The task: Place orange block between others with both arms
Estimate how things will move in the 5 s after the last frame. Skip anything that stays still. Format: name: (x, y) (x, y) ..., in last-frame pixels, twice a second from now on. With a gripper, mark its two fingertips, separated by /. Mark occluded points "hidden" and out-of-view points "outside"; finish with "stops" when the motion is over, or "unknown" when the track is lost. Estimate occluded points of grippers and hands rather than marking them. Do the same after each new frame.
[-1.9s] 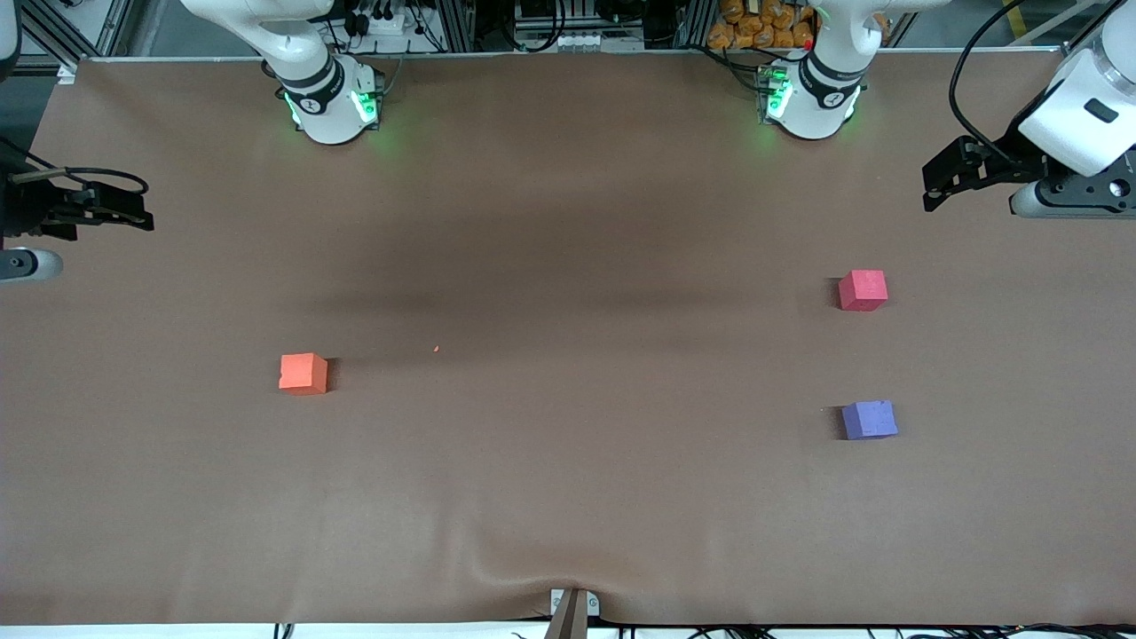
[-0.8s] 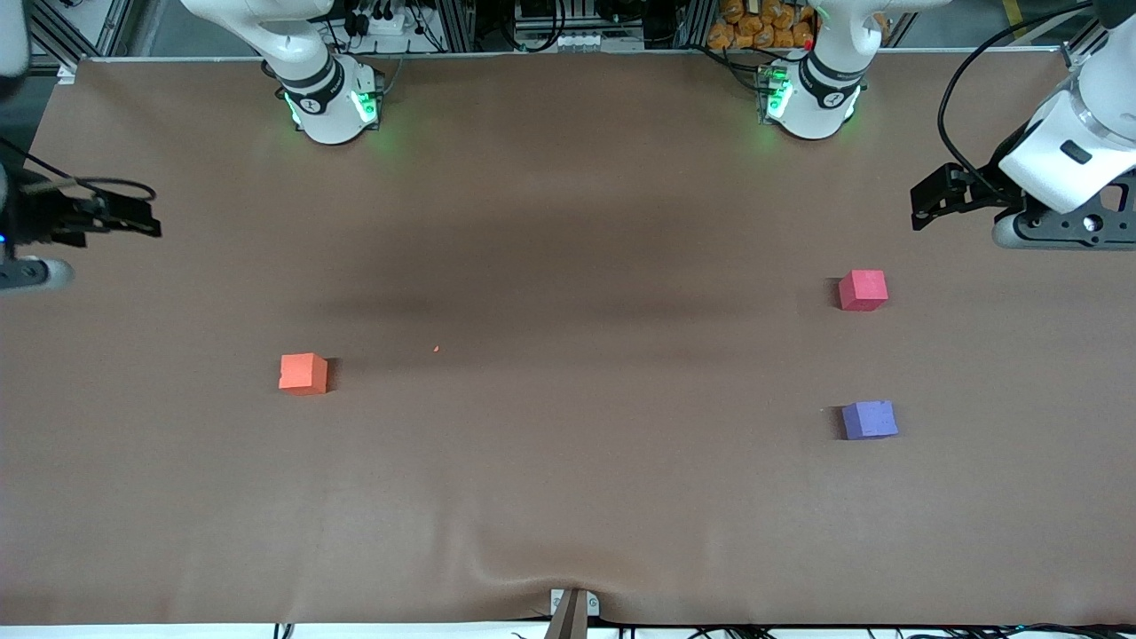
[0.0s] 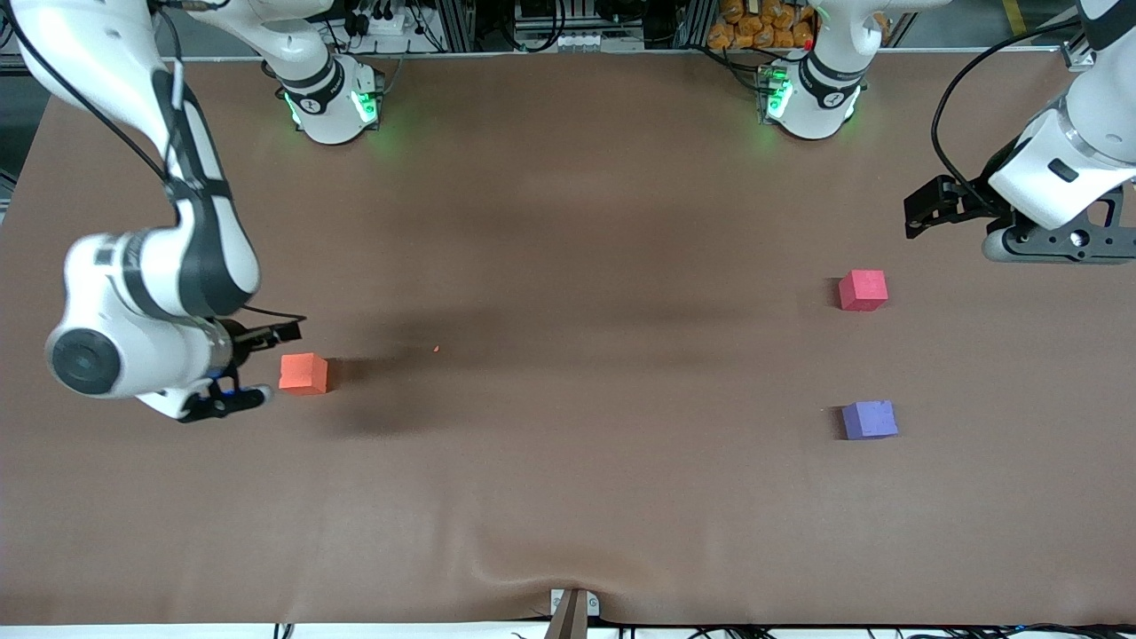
orange block: (304, 373) (304, 373) (310, 376) (316, 380) (378, 365) (465, 341) (526, 325) stops
robot's left gripper: (910, 233)/(985, 235) (907, 235)/(981, 237) (906, 236)/(980, 239) (905, 237)/(979, 239) (903, 240)/(976, 242) (891, 247)/(962, 250) (817, 282)/(884, 281) (719, 321)/(778, 312) (657, 354)/(711, 338) (540, 338)/(589, 324) (523, 340)/(569, 327)
robot's right gripper: (242, 346)/(293, 334) (268, 375)/(314, 360) (275, 381)/(319, 367) (294, 380)/(321, 370) (372, 381)/(396, 374) (483, 337)/(507, 332) (517, 324)/(543, 317) (491, 335)/(533, 325) (373, 326)/(419, 318) (222, 308)/(275, 303) (112, 275)/(178, 267)

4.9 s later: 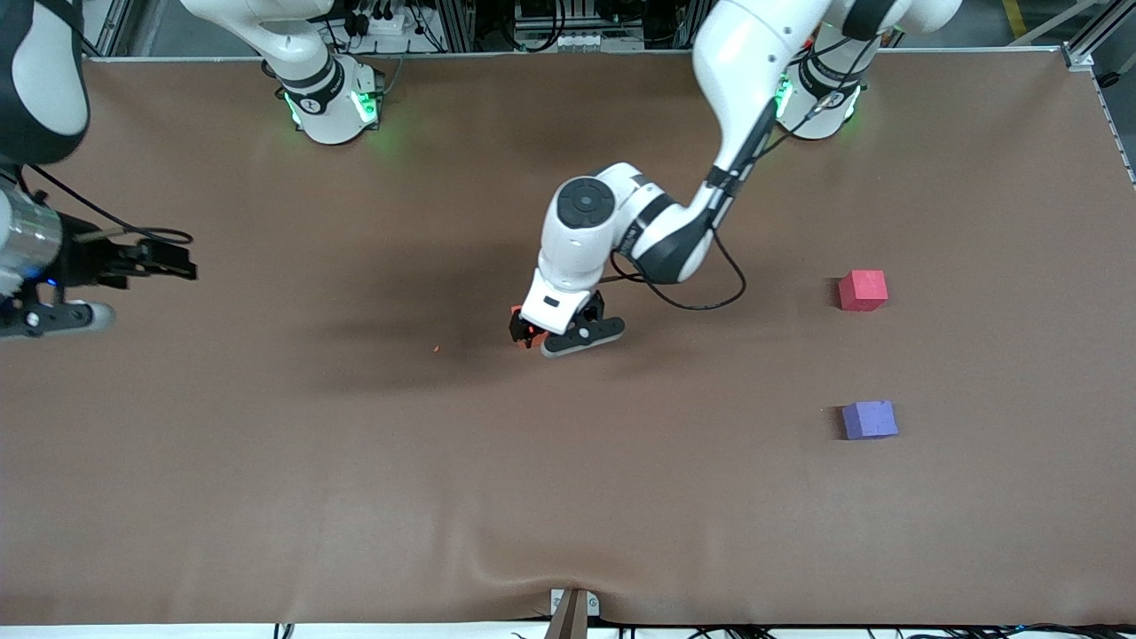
orange block: (531, 325) (532, 325) (533, 326) (537, 327) (584, 343) (674, 364) (760, 366) (827, 367) (841, 365) (857, 359) (861, 357)
robot's left gripper: (528, 342)/(575, 328) (509, 338)/(555, 328) (507, 328)/(552, 322) (518, 335)/(553, 330) (553, 350)/(581, 342) (668, 394)/(695, 382) (774, 395)/(803, 389) (818, 377)/(847, 375) (827, 378)/(854, 376) (850, 370)/(878, 368) (846, 366)/(874, 365)
robot's right gripper: (131, 282)/(194, 273) (87, 270)/(157, 258) (70, 261)/(141, 248) (69, 250)/(140, 238) (70, 248)/(141, 235) (82, 247)/(153, 236) (83, 245)/(154, 234) (89, 245)/(156, 234) (85, 244)/(151, 234) (84, 244)/(150, 234) (67, 243)/(135, 234)

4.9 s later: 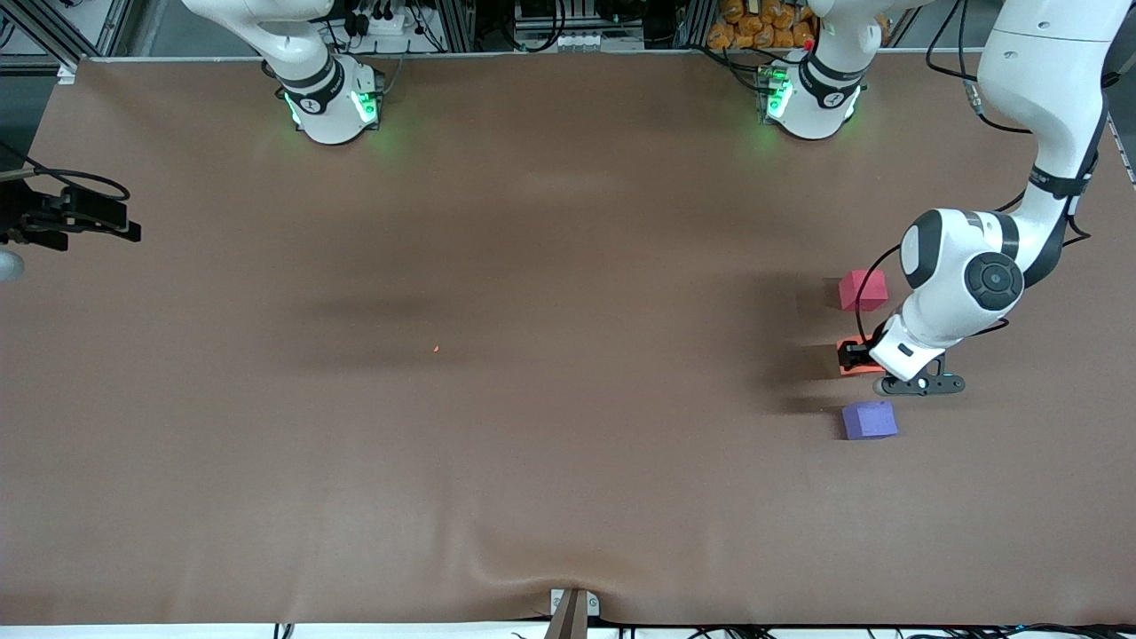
robot's left gripper: (847, 367)/(875, 366) (849, 366)/(877, 366) (852, 366)/(879, 366) (853, 365)/(880, 365) (848, 364)/(889, 364) (848, 368)/(897, 369) (876, 360)/(933, 360) (921, 327)/(986, 321) (939, 281)/(1010, 277) (963, 214)/(1040, 219) (987, 201)/(1066, 206)

